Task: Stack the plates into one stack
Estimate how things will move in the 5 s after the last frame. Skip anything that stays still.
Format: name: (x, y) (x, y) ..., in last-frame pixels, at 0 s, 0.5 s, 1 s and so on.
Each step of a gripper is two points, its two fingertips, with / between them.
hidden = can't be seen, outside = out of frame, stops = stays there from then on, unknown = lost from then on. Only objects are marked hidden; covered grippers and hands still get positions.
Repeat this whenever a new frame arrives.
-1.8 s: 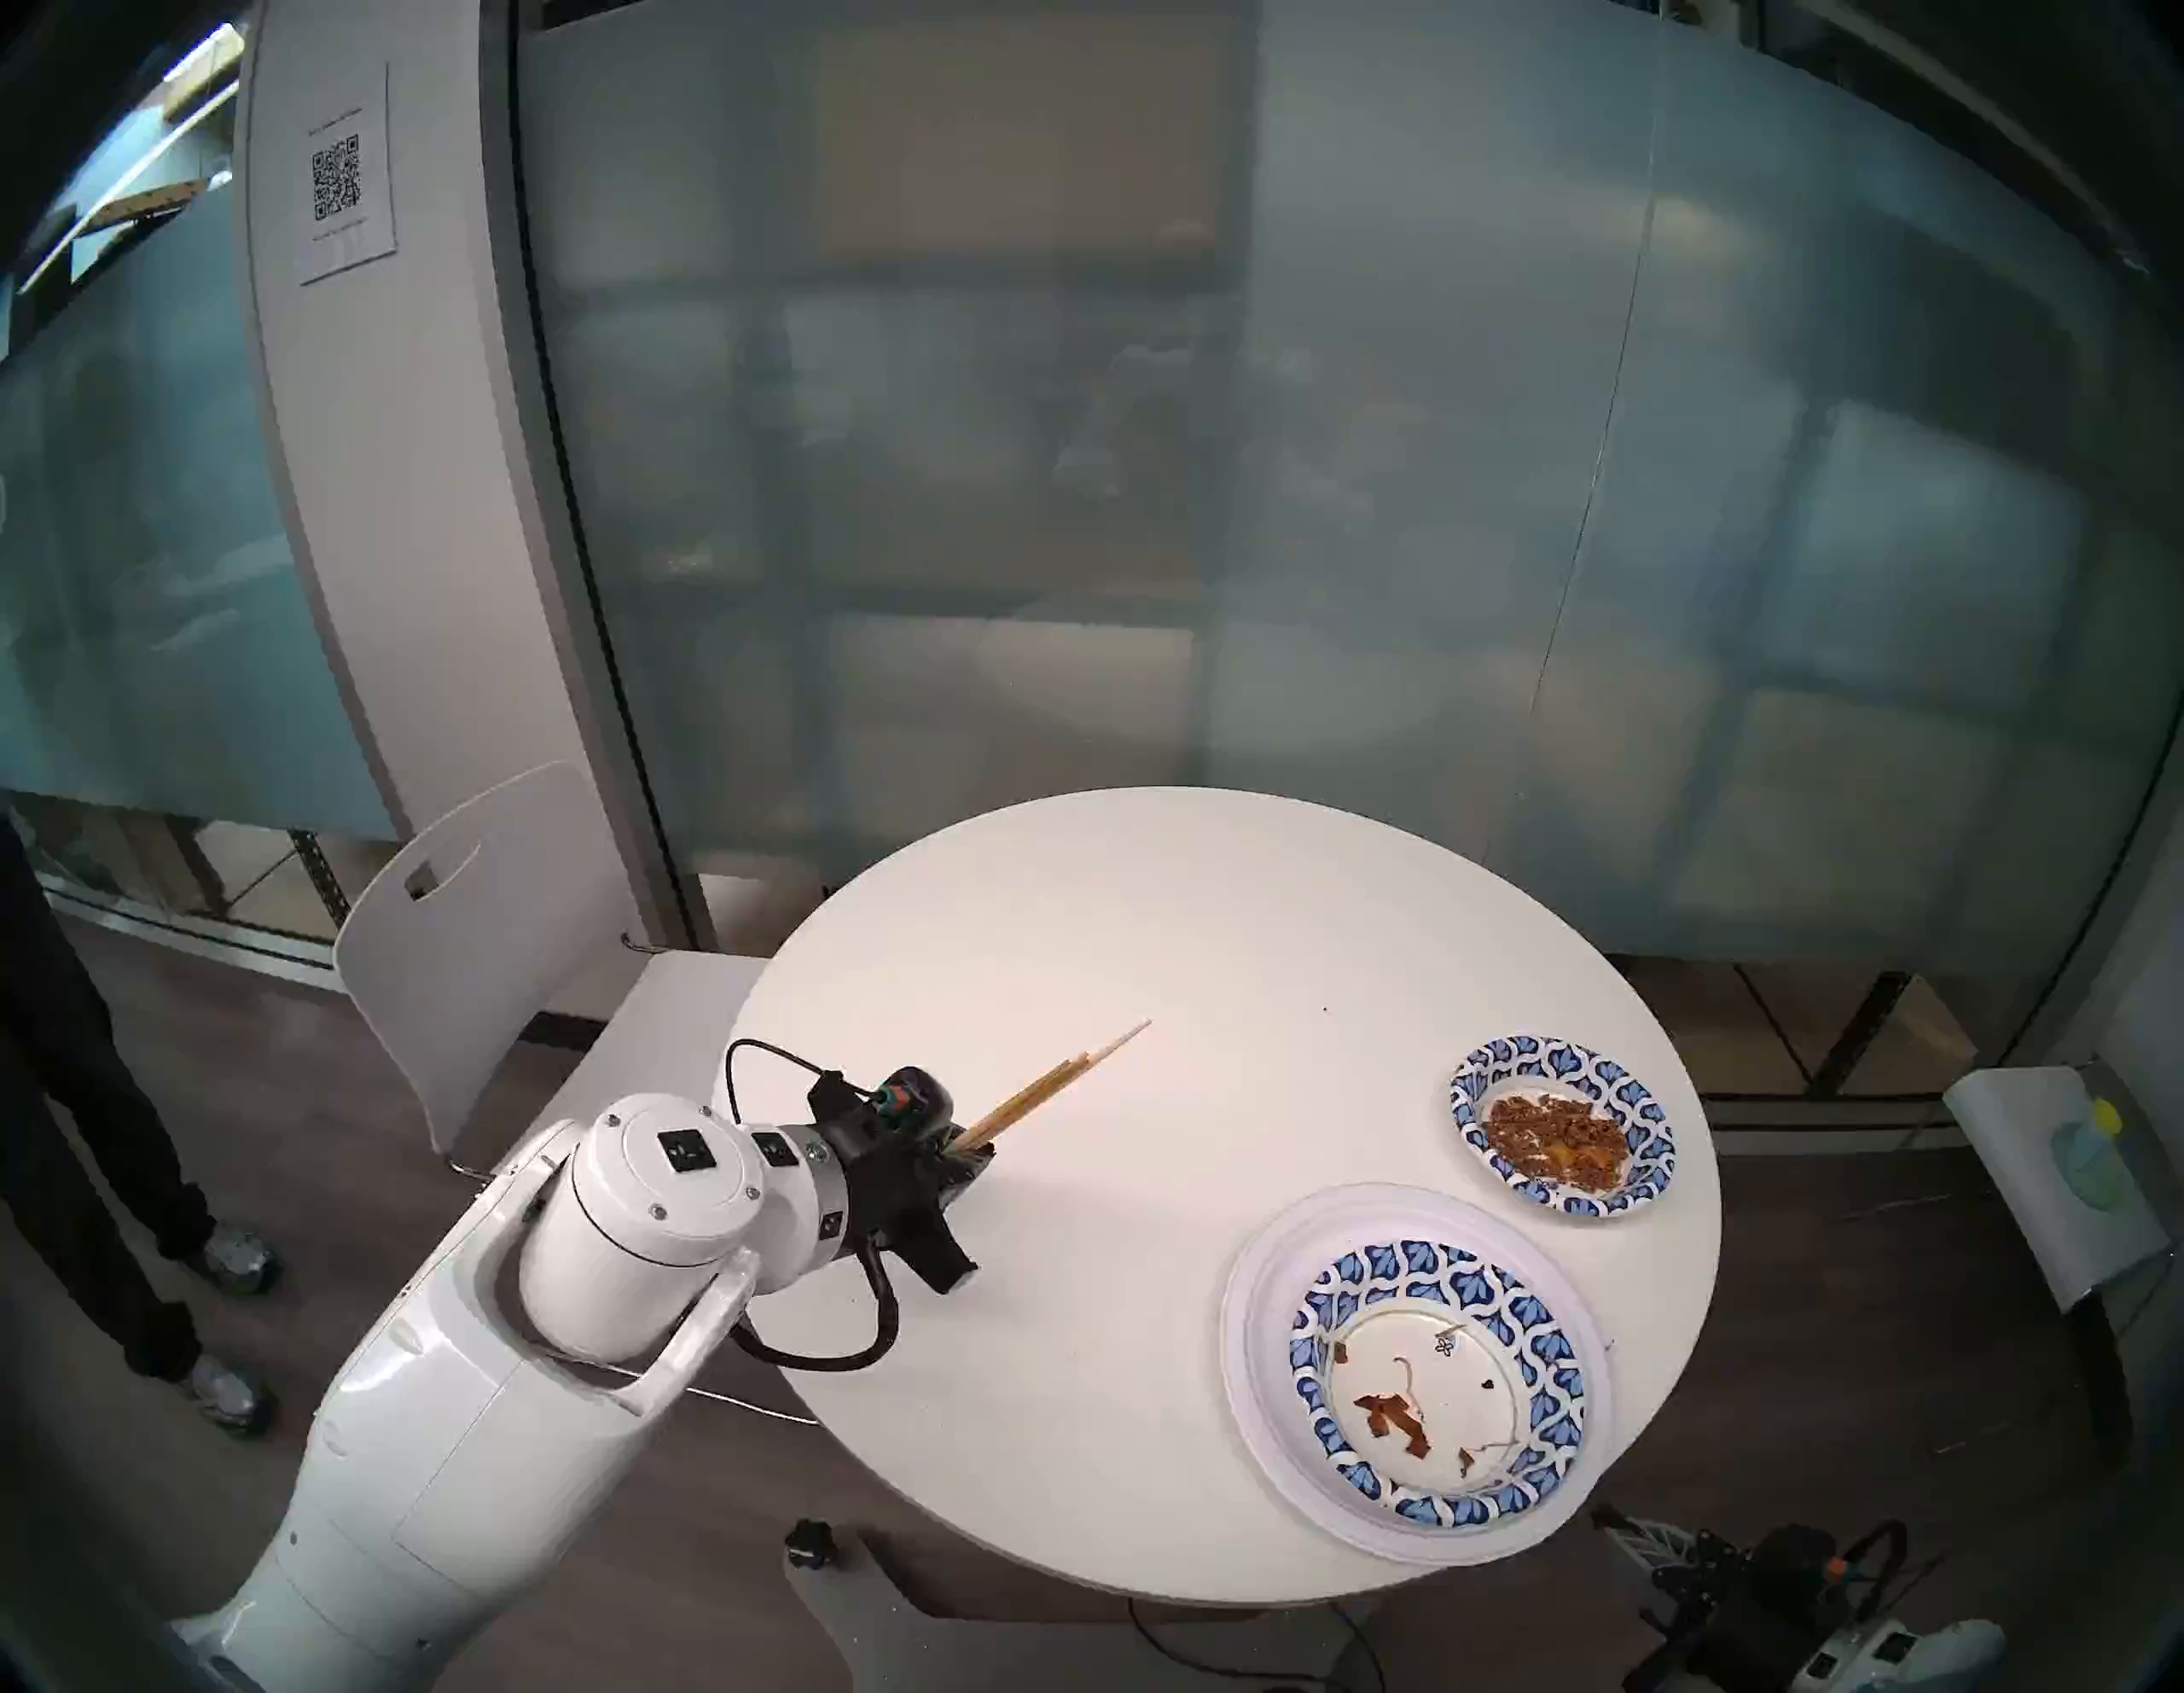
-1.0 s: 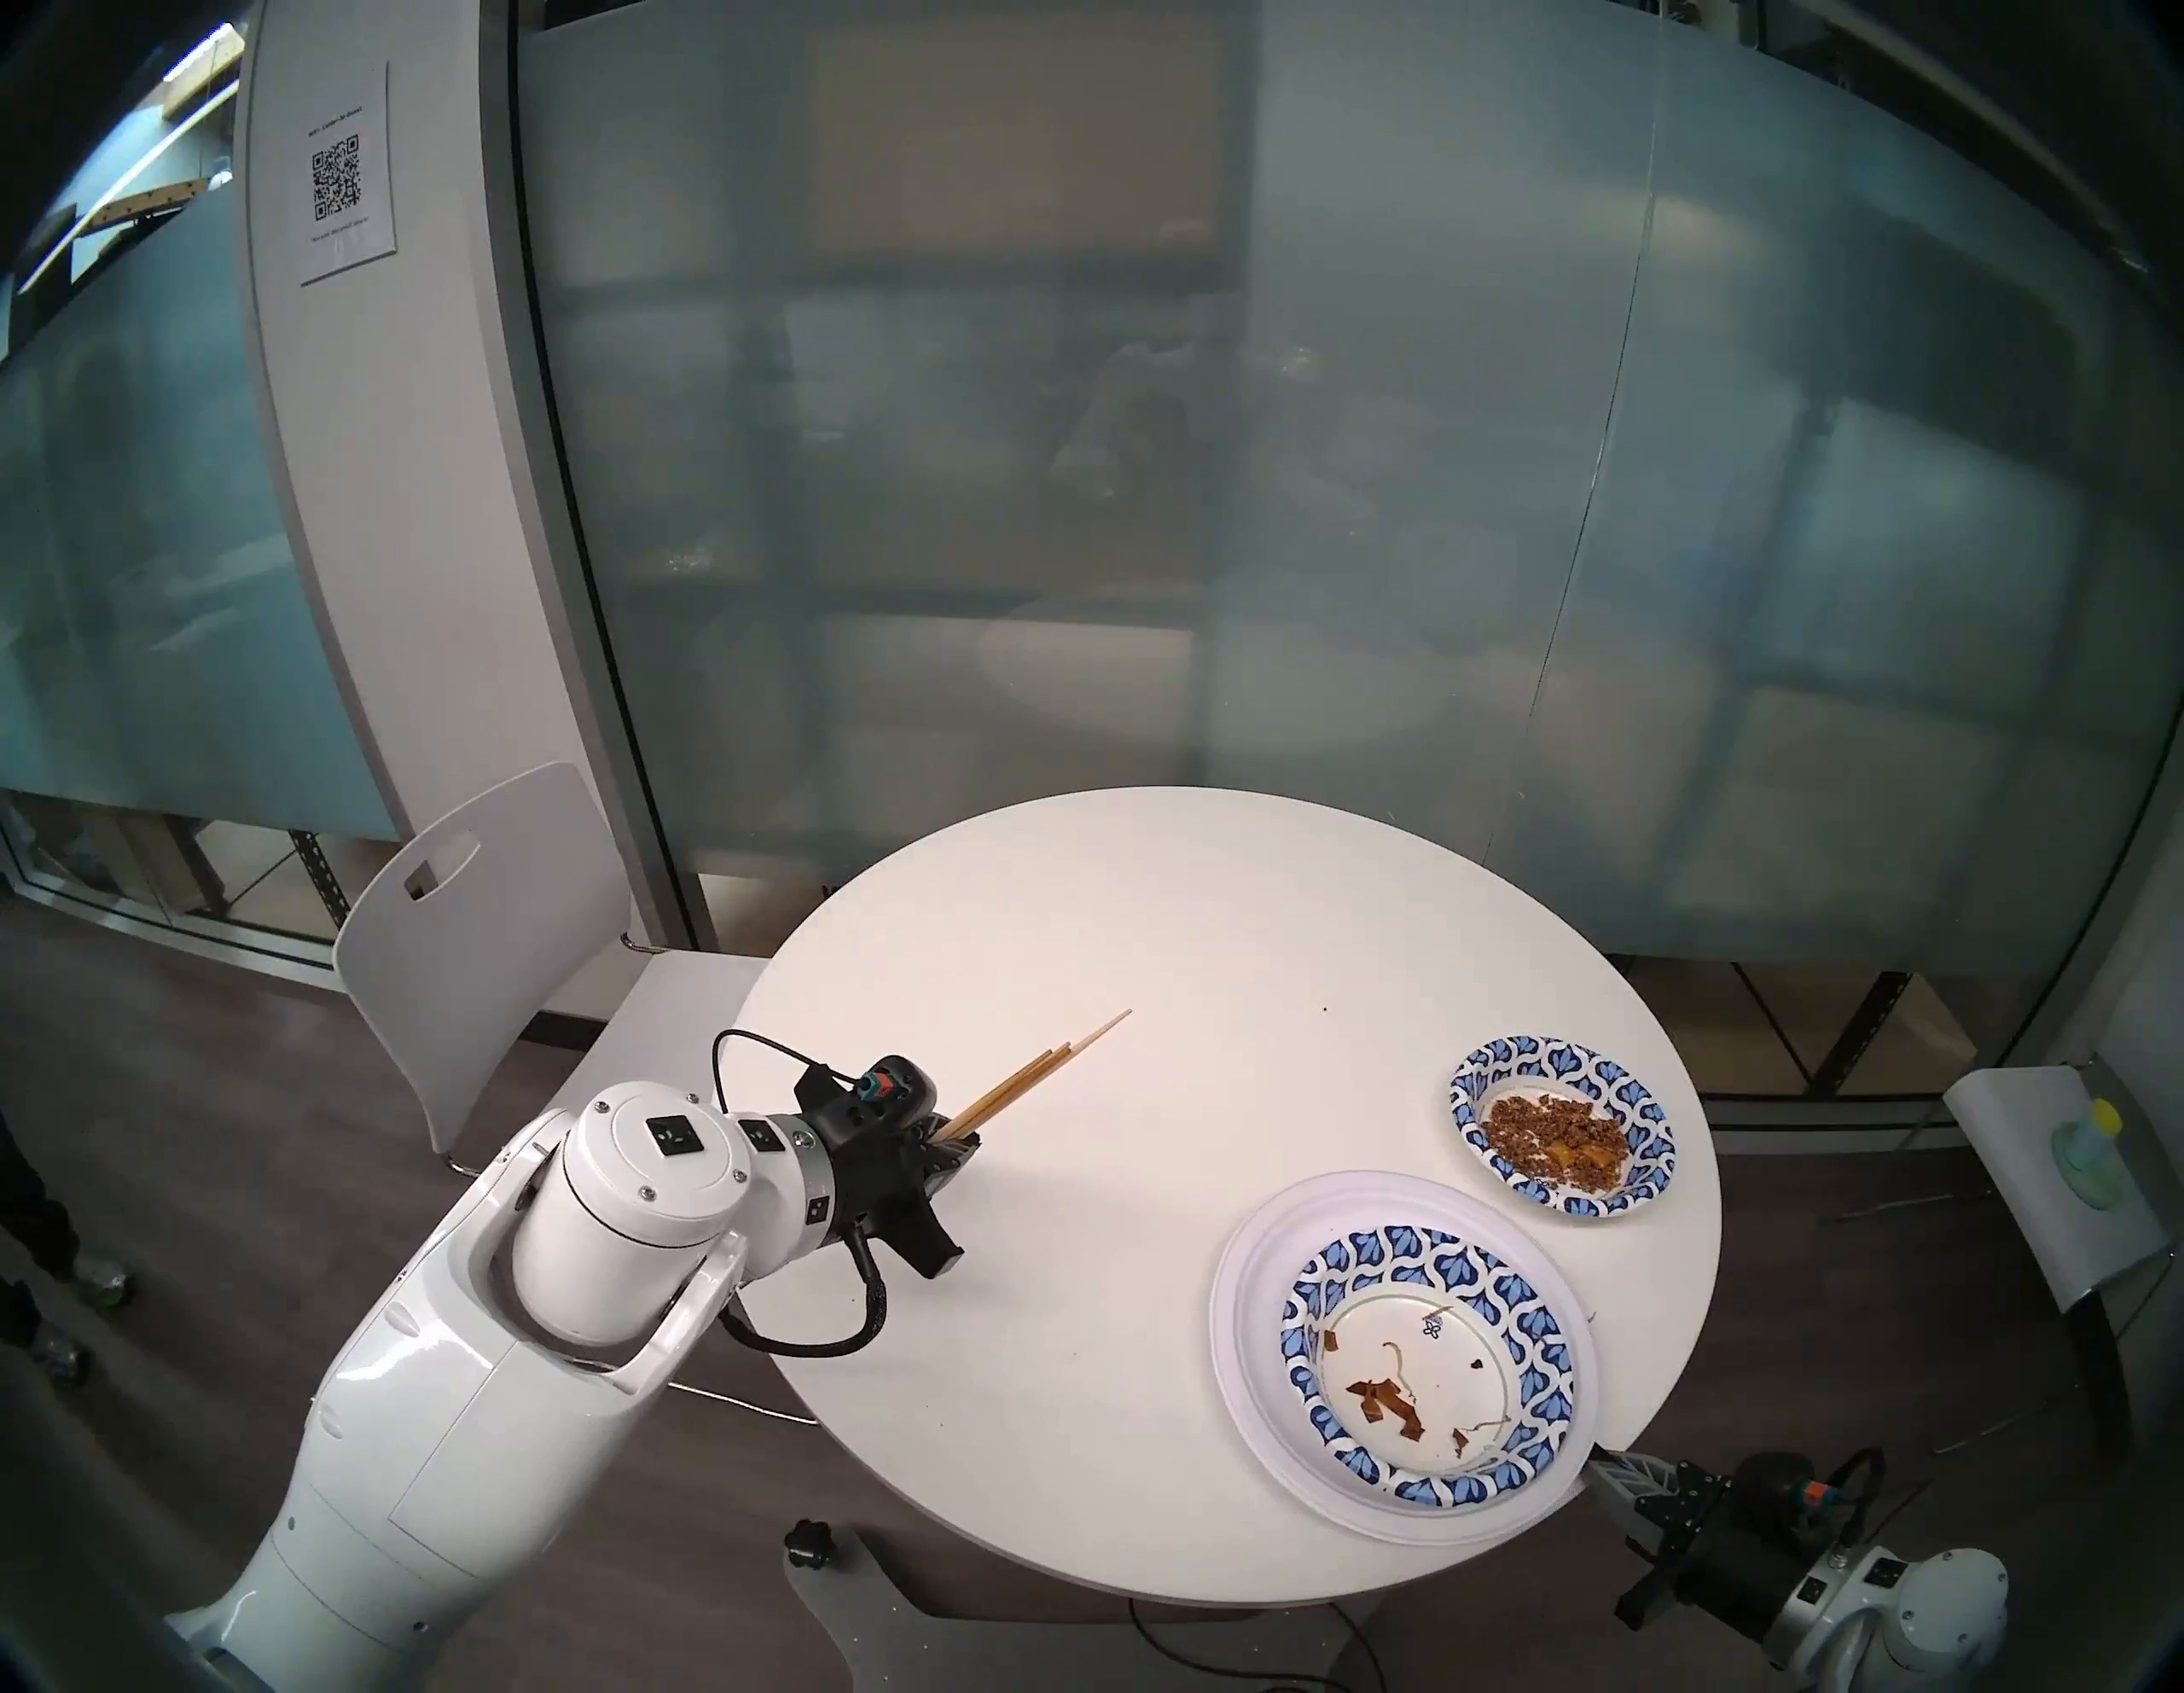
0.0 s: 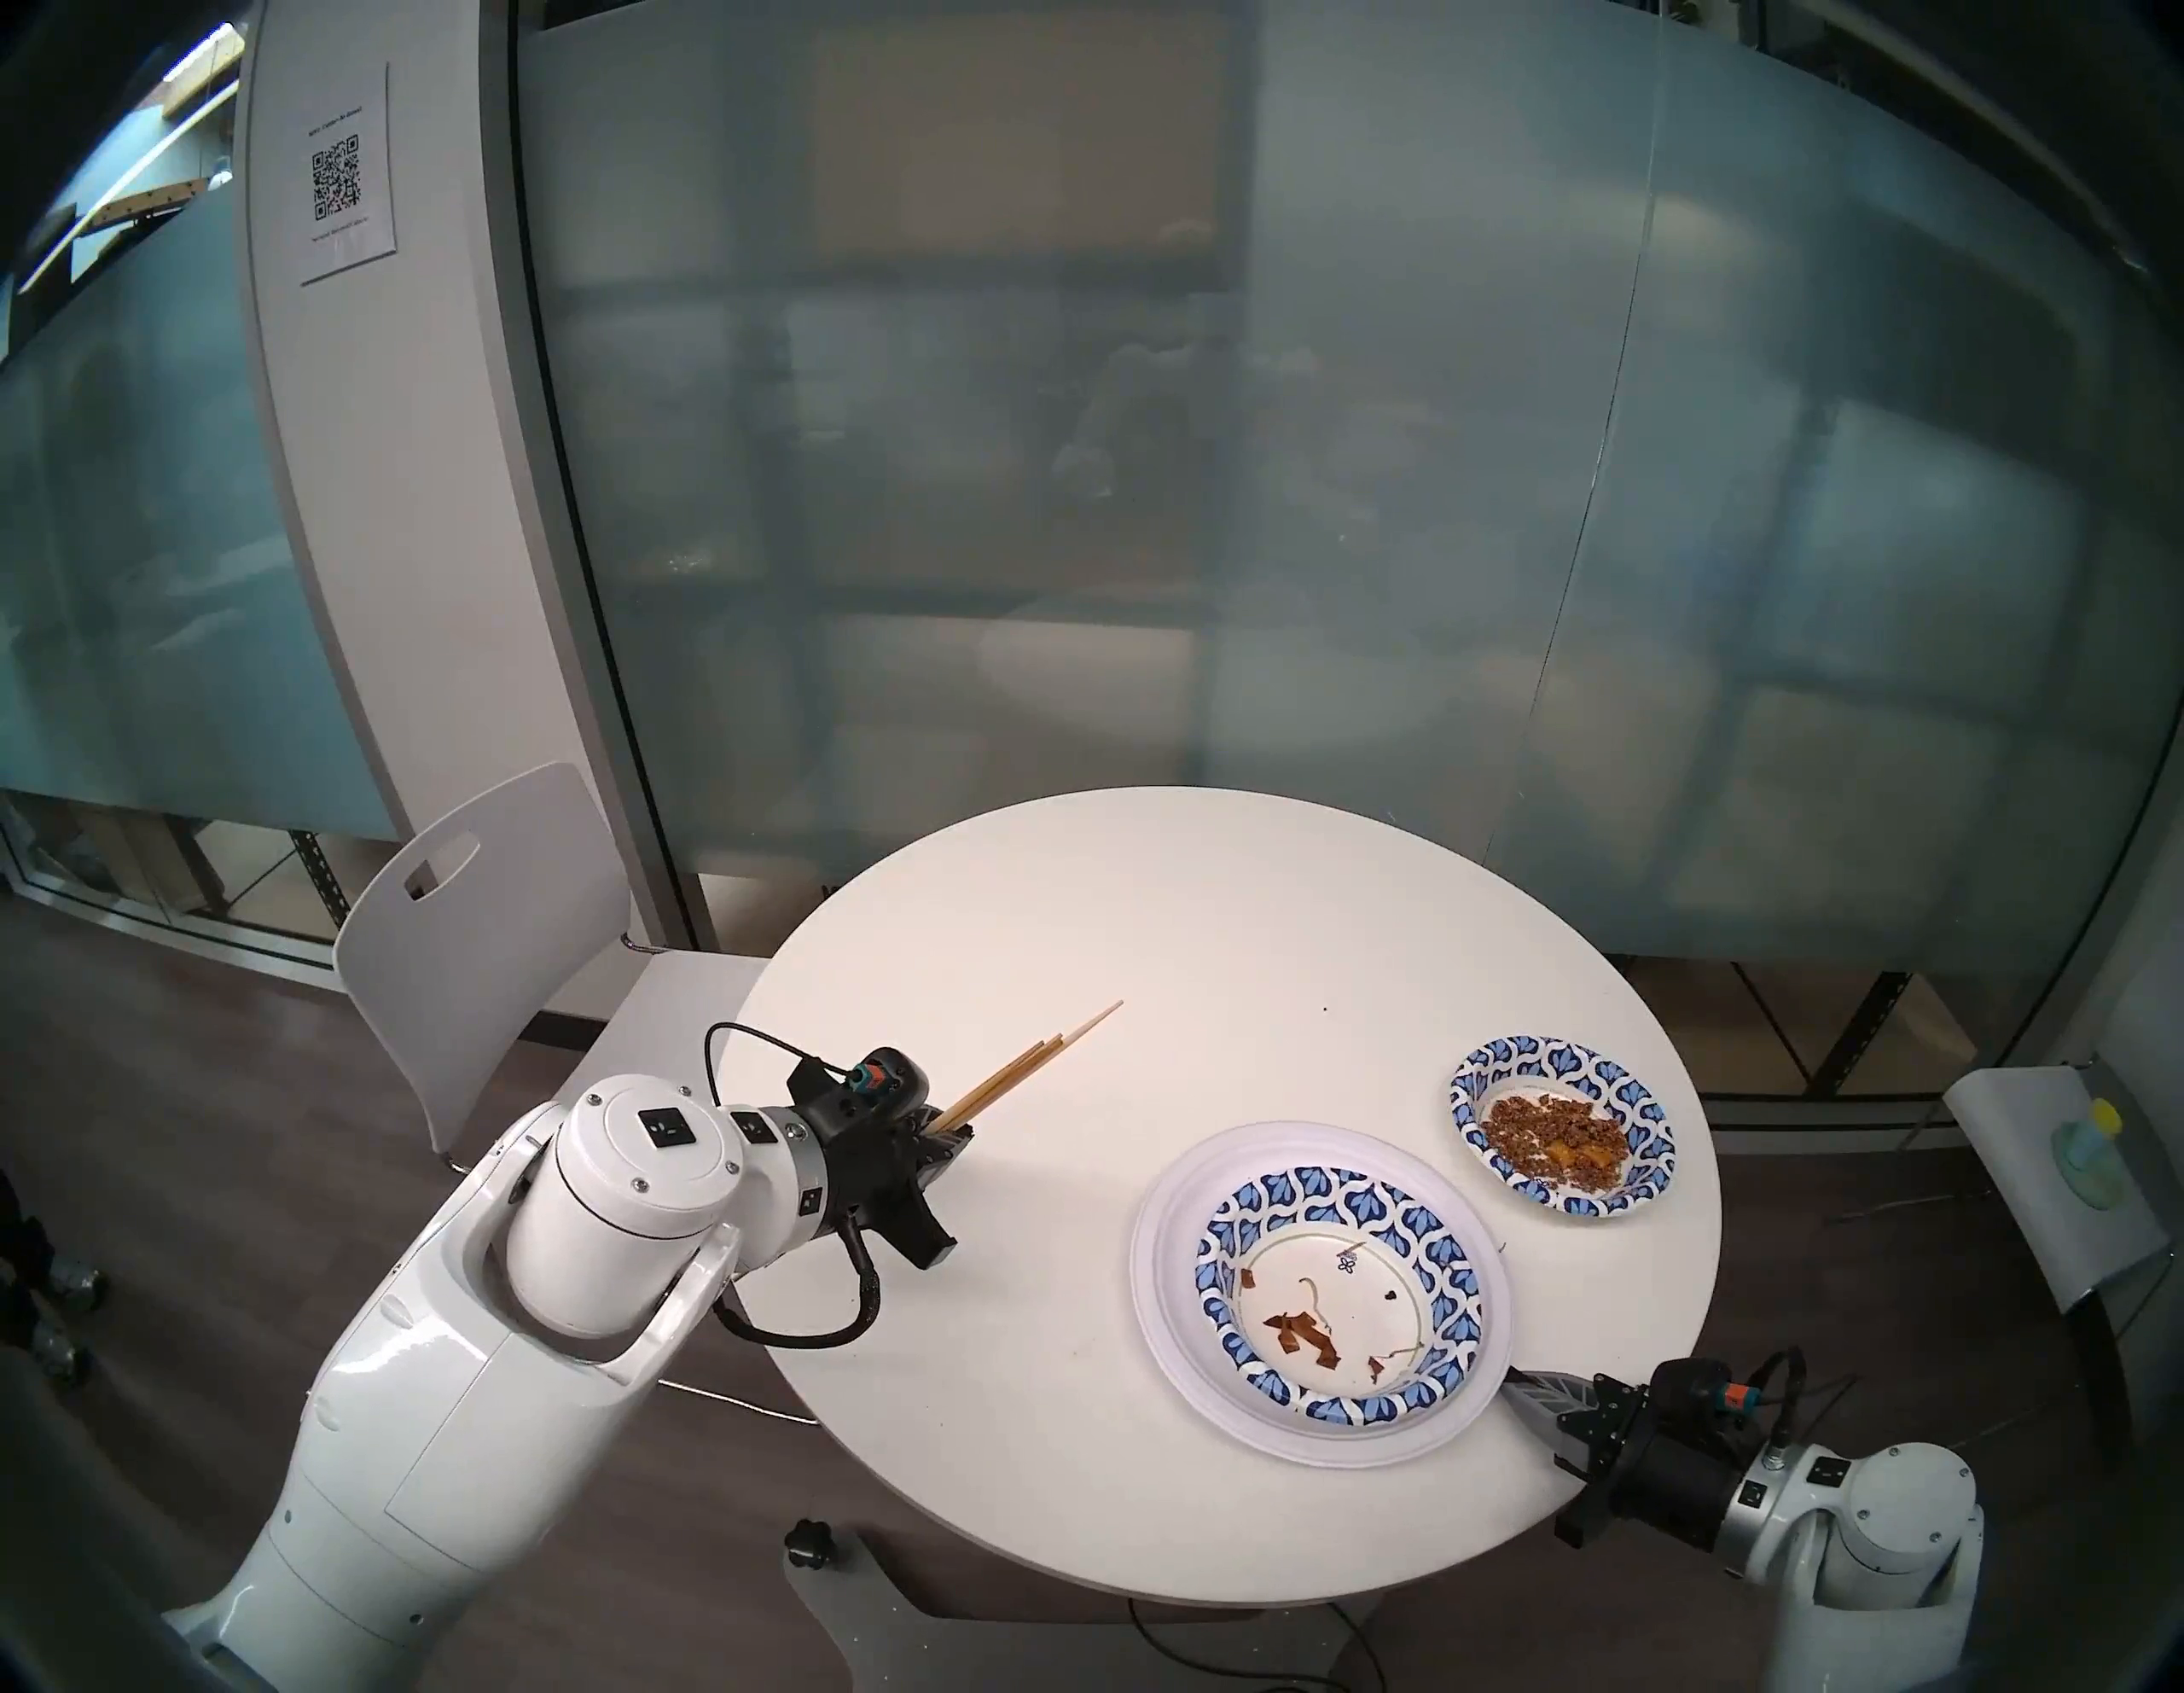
bundle of wooden chopsticks: (942, 1123) (938, 1131) (938, 1137) (944, 1137) (945, 1135) (931, 1128) (920, 1124) (911, 1122) (903, 1120) stops
robot's left gripper: (963, 1123)/(971, 1132) (952, 1128)/(960, 1138) (959, 1138)/(967, 1147) (978, 1143)/(986, 1153) (965, 1135)/(973, 1145) (950, 1128)/(958, 1137) (944, 1123)/(952, 1132) (928, 1119)/(936, 1127) (923, 1117)/(931, 1126) stops
robot's right gripper: (1497, 1372)/(1495, 1374) (1457, 1345)/(1455, 1348) (1523, 1384)/(1520, 1386) (1579, 1343)/(1576, 1346) (1615, 1260)/(1613, 1263) (1608, 1208)/(1605, 1210) (1584, 1187)/(1570, 1204) (1578, 1163)/(1547, 1206) (1569, 1175)/(1535, 1225) (1568, 1172)/(1539, 1221) (1561, 1157)/(1538, 1205)

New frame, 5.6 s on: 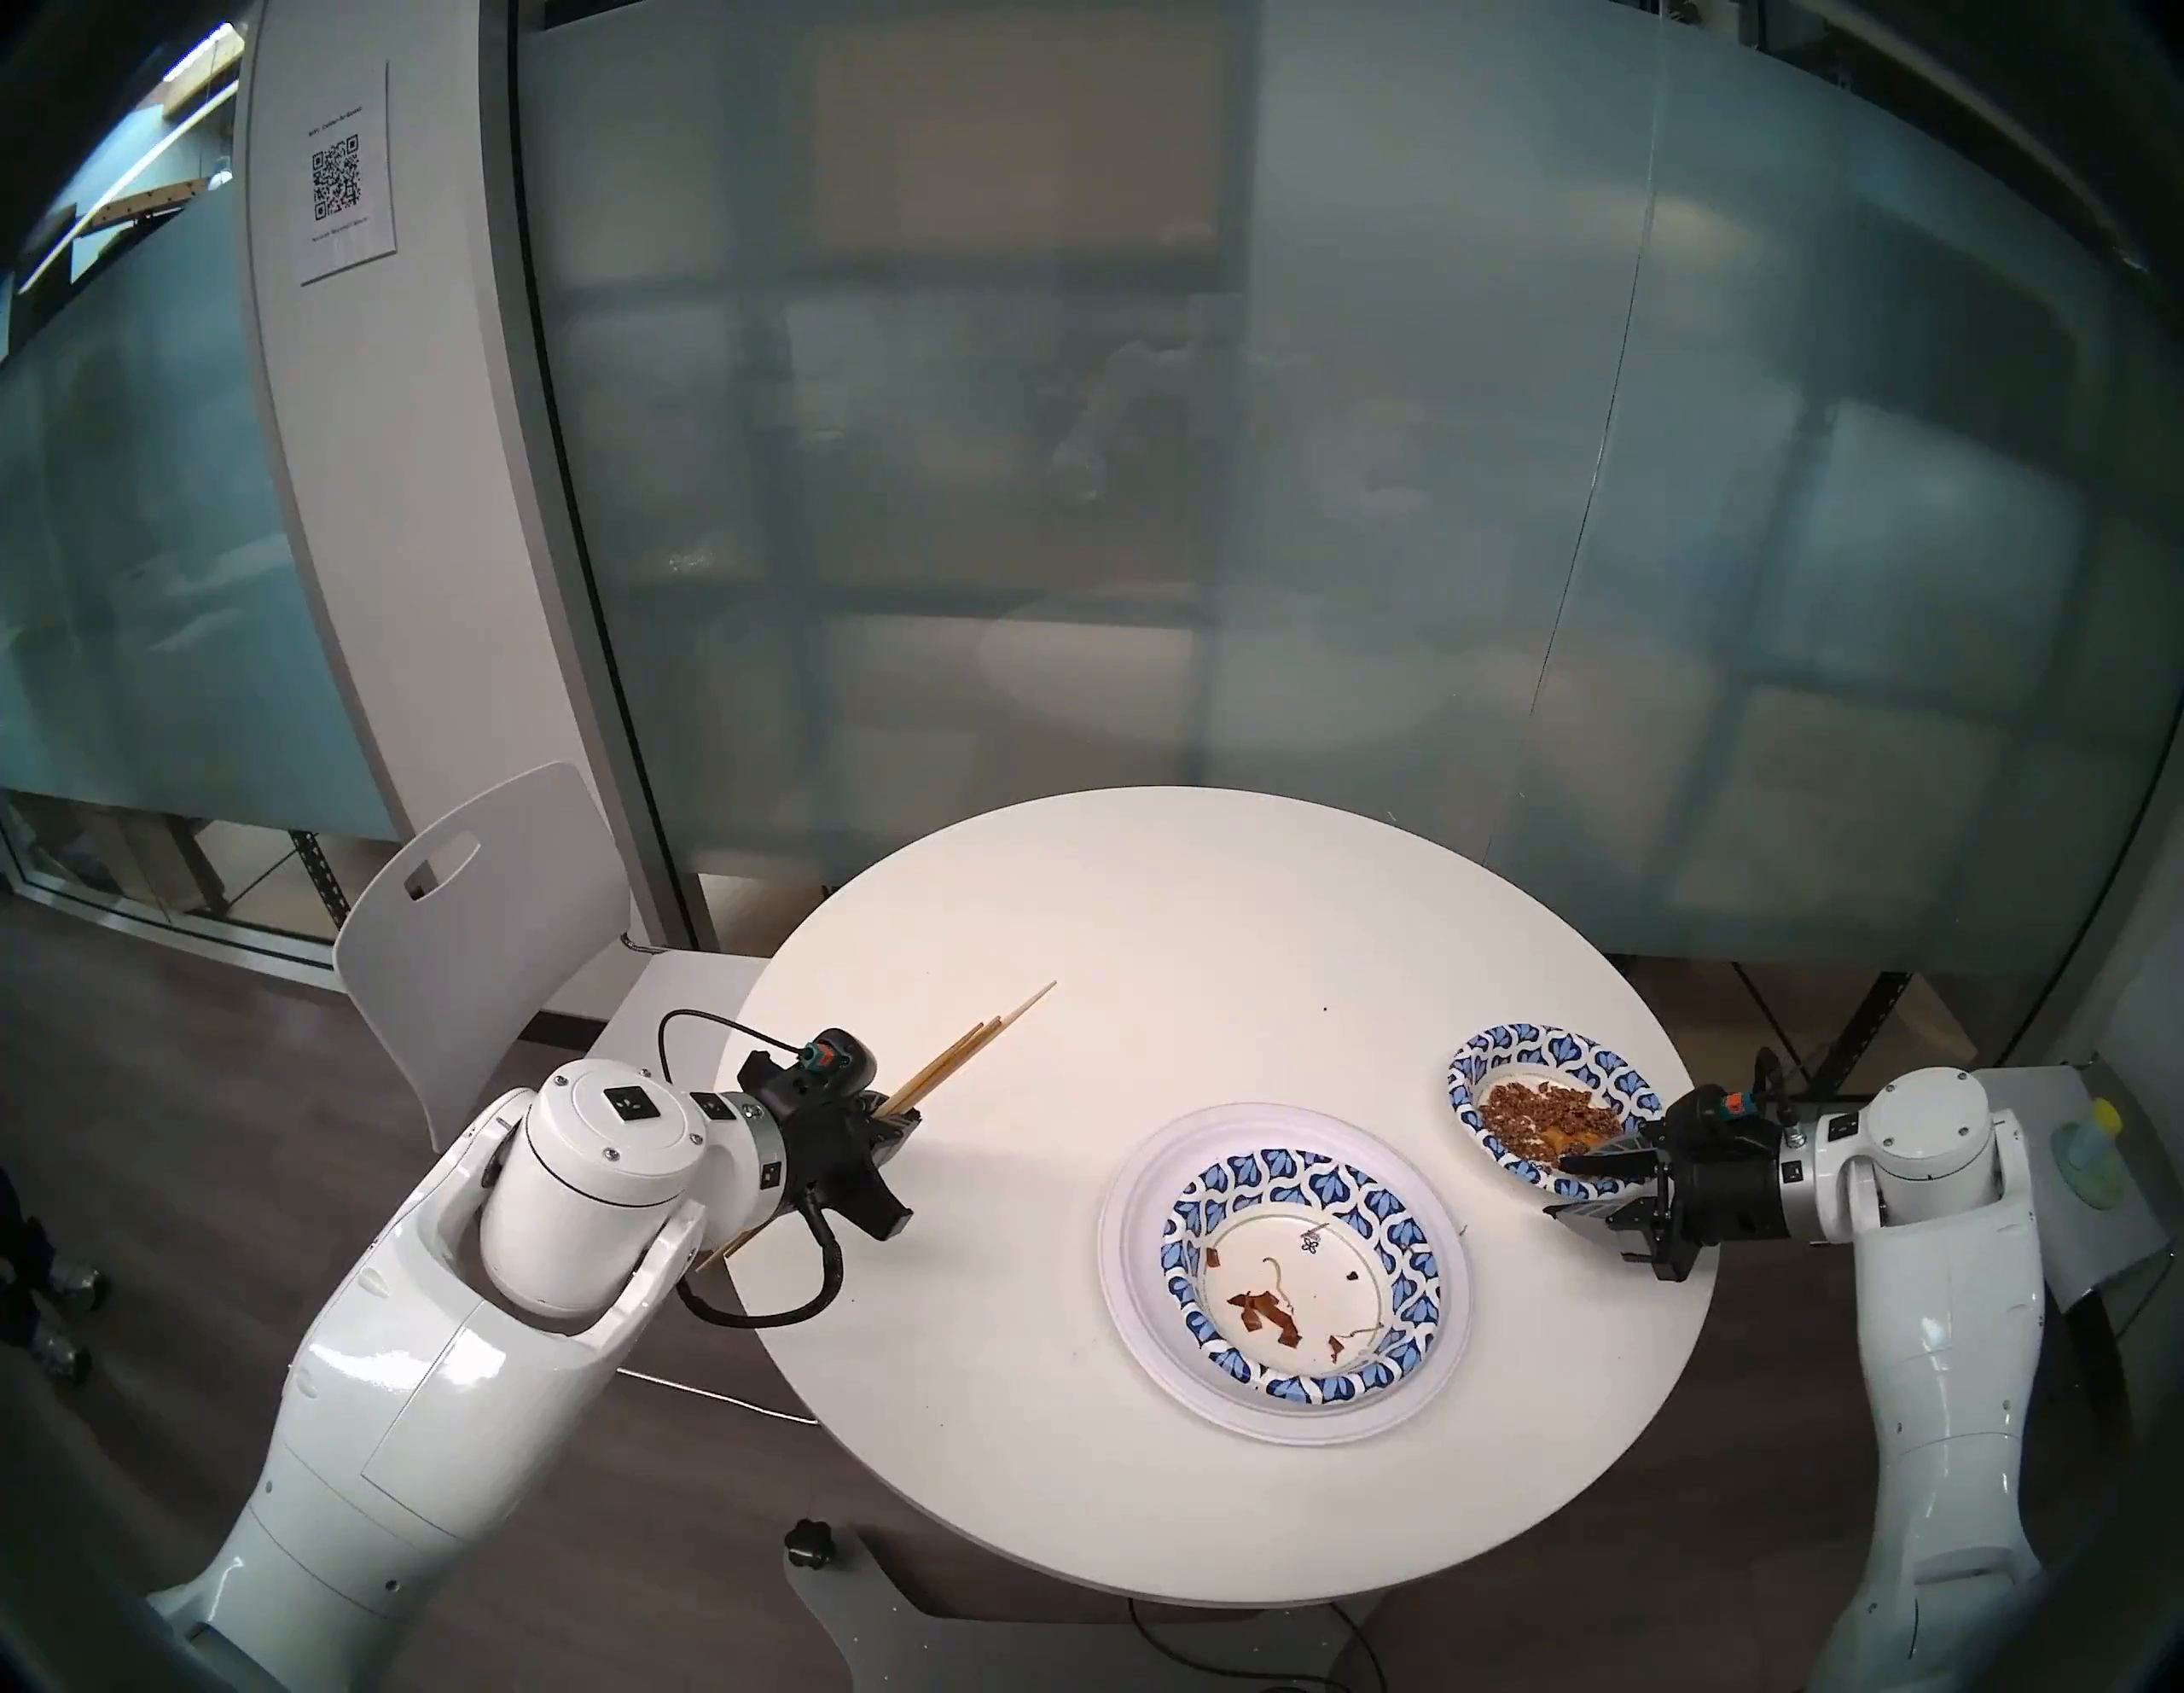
blue patterned bowl with food: (1556, 1113) (1558, 1109) (1560, 1105) (1564, 1104) (1565, 1113) (1560, 1139) (1557, 1149) (1535, 1140) (1482, 1120) (1430, 1146) (1379, 1202)
robot's left gripper: (910, 1108)/(919, 1116) (903, 1106)/(912, 1113) (893, 1107)/(902, 1115) (893, 1106)/(901, 1114) (898, 1105)/(906, 1113) (906, 1108)/(914, 1117) (913, 1110)/(921, 1118) (921, 1112)/(929, 1120) (928, 1113)/(936, 1121) (936, 1124)/(944, 1133) (947, 1136)/(955, 1145)
robot's right gripper: (1565, 1162)/(1546, 1208) (1555, 1155)/(1539, 1200) (1548, 1160)/(1539, 1193) (1555, 1150)/(1548, 1178) (1563, 1169)/(1561, 1179) (1562, 1212)/(1562, 1218) (1560, 1213)/(1559, 1218) (1543, 1202)/(1543, 1206) (1494, 1188)/(1494, 1192) (1428, 1215)/(1428, 1220) (1374, 1287)/(1374, 1292)

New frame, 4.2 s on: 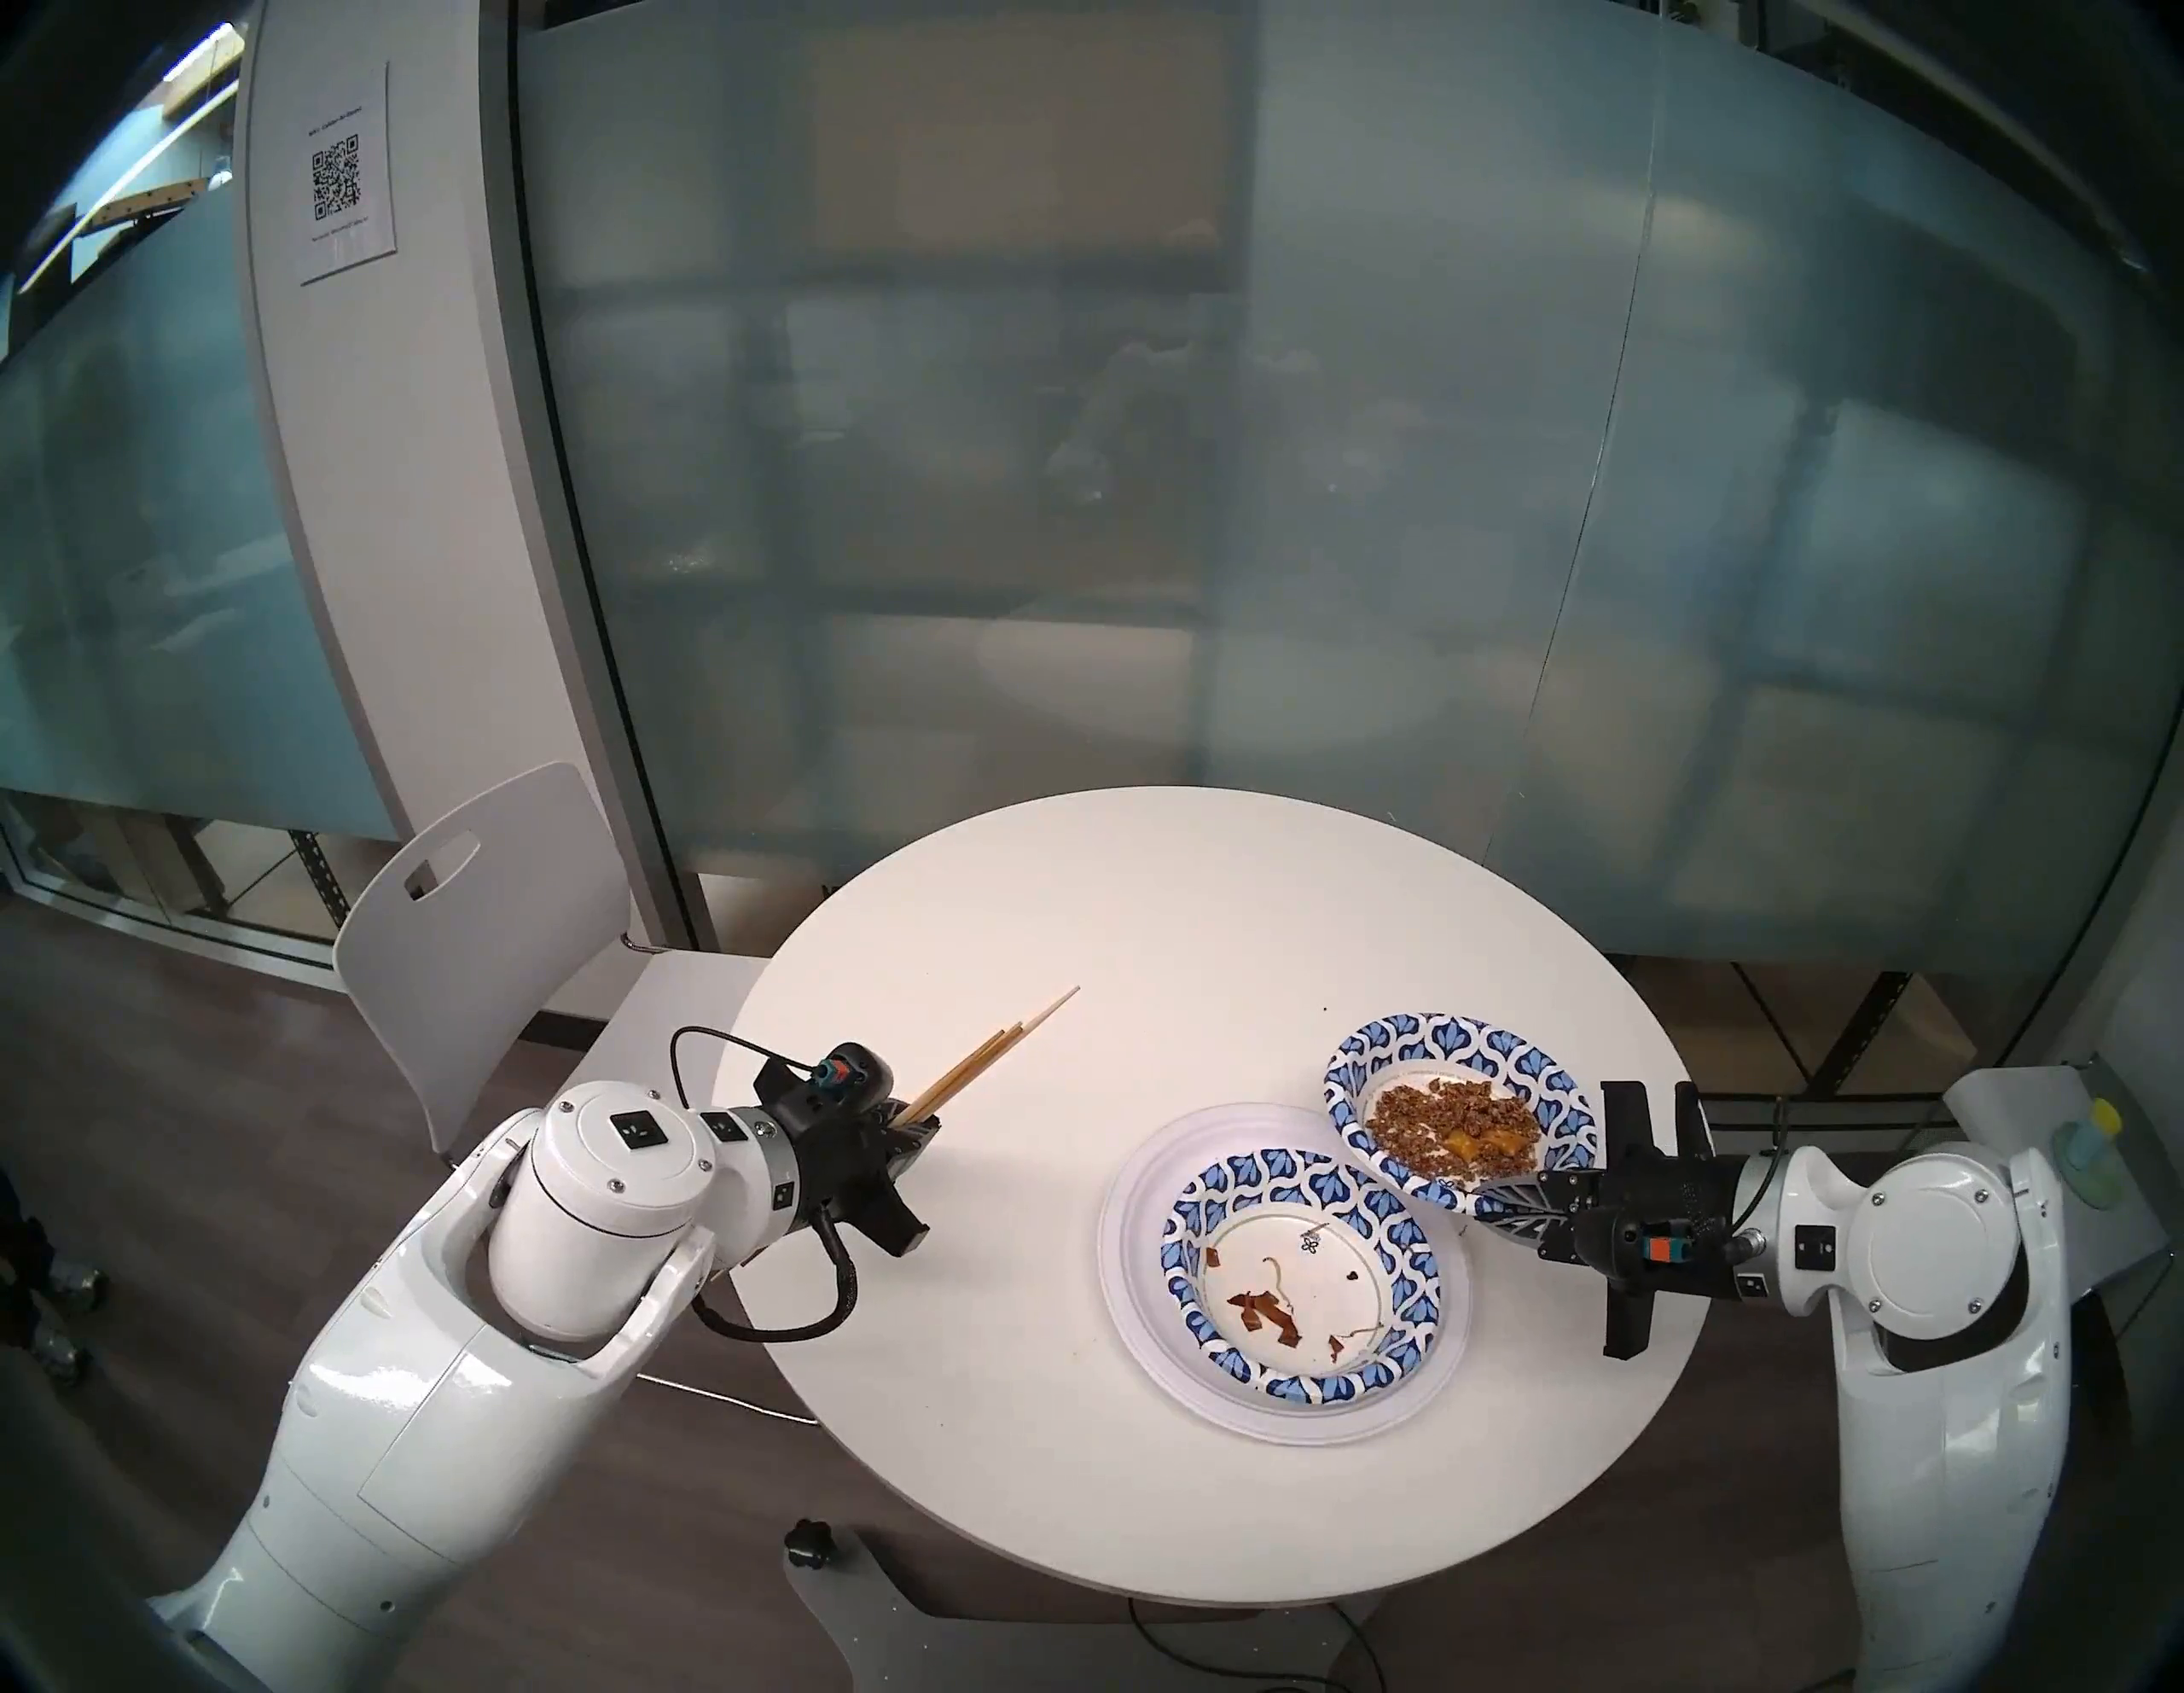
blue patterned bowl with food: (1460, 1113) (1409, 1168) (1358, 1224) (1339, 1250) (1340, 1257) (1339, 1264) (1331, 1271) stops
bundle of wooden chopsticks: (908, 1120) (916, 1125) (925, 1131) (931, 1130) (936, 1125) (943, 1123) (944, 1120) (942, 1116) (955, 1109) (1046, 1144) (1145, 1172)
robot's left gripper: (930, 1115)/(938, 1123) (941, 1132)/(949, 1141) (948, 1135)/(957, 1144) (950, 1130)/(958, 1139) (955, 1126)/(963, 1135) (962, 1124)/(970, 1133) (963, 1119)/(970, 1128) (960, 1116)/(968, 1125) (978, 1112)/(987, 1121) (1064, 1151)/(1072, 1161) (1160, 1177)/(1168, 1189)
robot's right gripper: (1468, 1192)/(1468, 1197) (1400, 1246)/(1400, 1251) (1358, 1306)/(1358, 1311) (1346, 1342)/(1346, 1347) (1345, 1331)/(1346, 1337) (1364, 1322)/(1365, 1355) (1354, 1308)/(1356, 1357) (1355, 1299)/(1356, 1371) (1394, 1239)/(1376, 1315) (1485, 1217)/(1449, 1276) (1567, 1249)/(1513, 1306)

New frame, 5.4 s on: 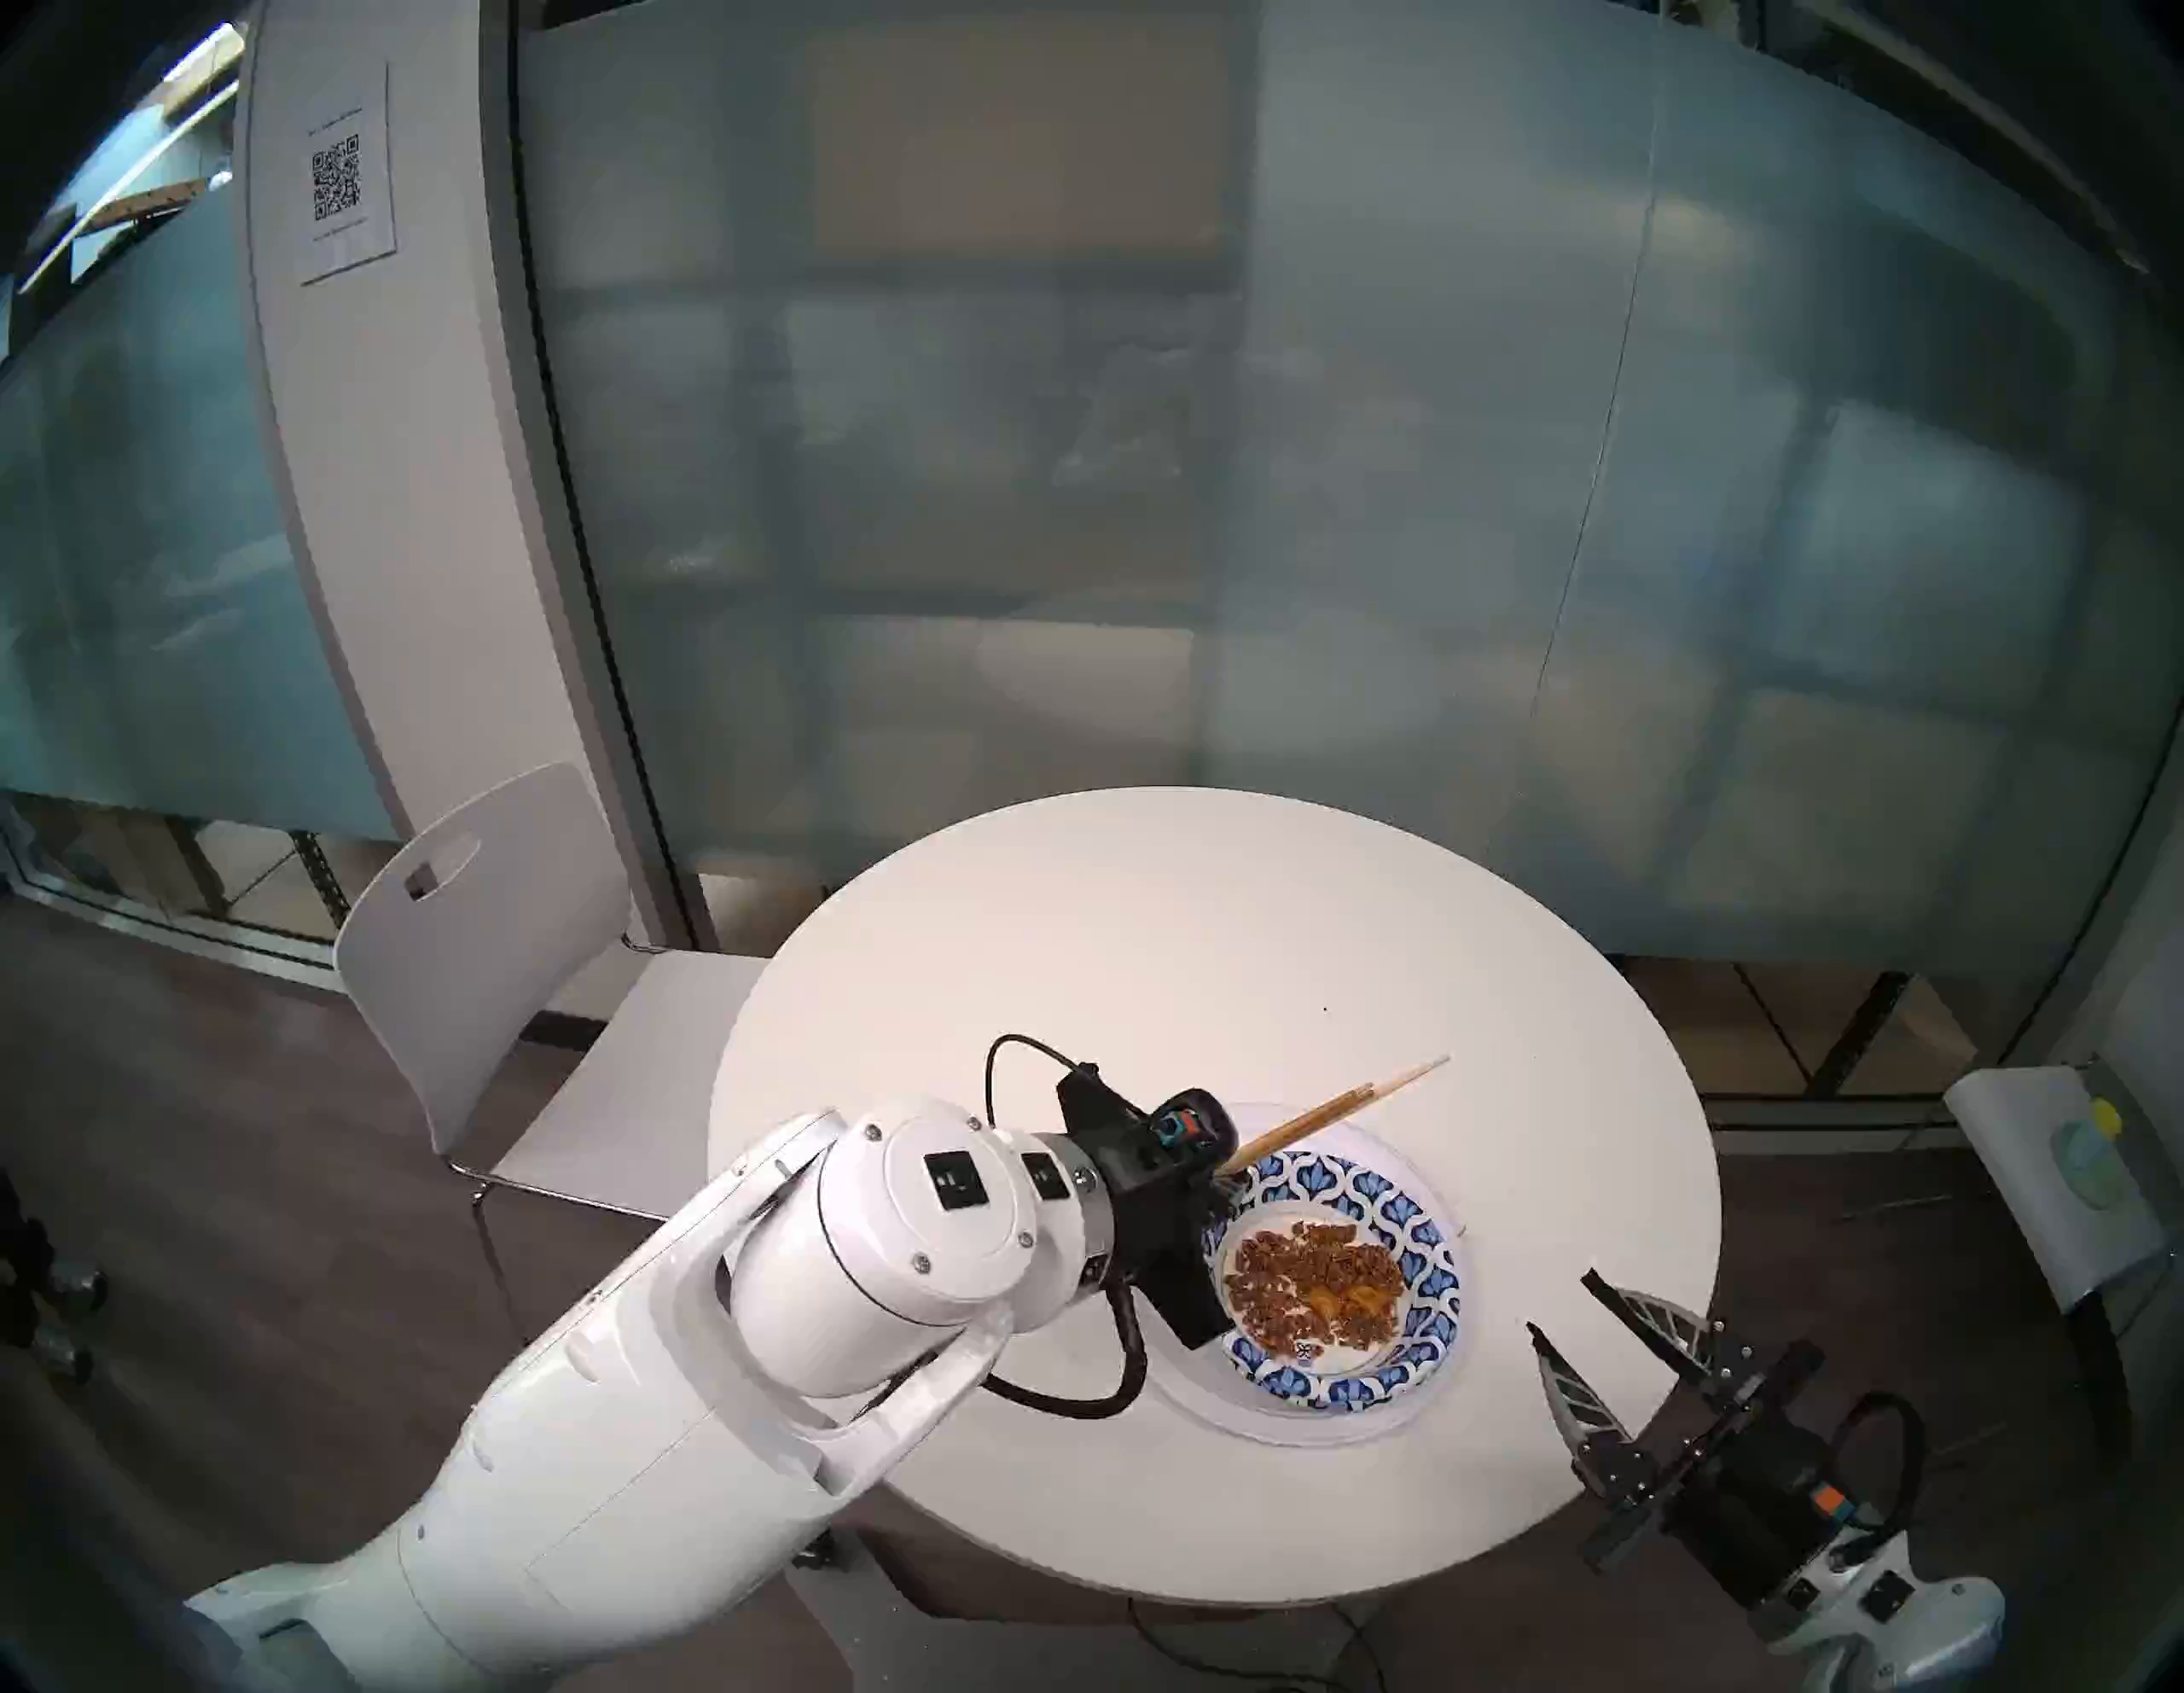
bundle of wooden chopsticks: (1232, 1164) (1317, 1174) (1326, 1183) (1344, 1225) (1360, 1232) (1350, 1223) (1341, 1225) stops
robot's left gripper: (1242, 1161)/(1249, 1174) (1313, 1177)/(1320, 1190) (1325, 1183)/(1331, 1197) (1349, 1234)/(1354, 1247) (1370, 1233)/(1375, 1247) (1360, 1218)/(1366, 1232) (1349, 1229)/(1354, 1243) stops
robot's right gripper: (1593, 1283)/(1530, 1335) (1634, 1327)/(1564, 1376) (1669, 1350)/(1595, 1399) (1694, 1378)/(1617, 1427) (1697, 1395)/(1621, 1442) (1693, 1392)/(1614, 1442) (1694, 1395)/(1615, 1445) (1694, 1408)/(1610, 1460) (1704, 1413)/(1606, 1472) stops

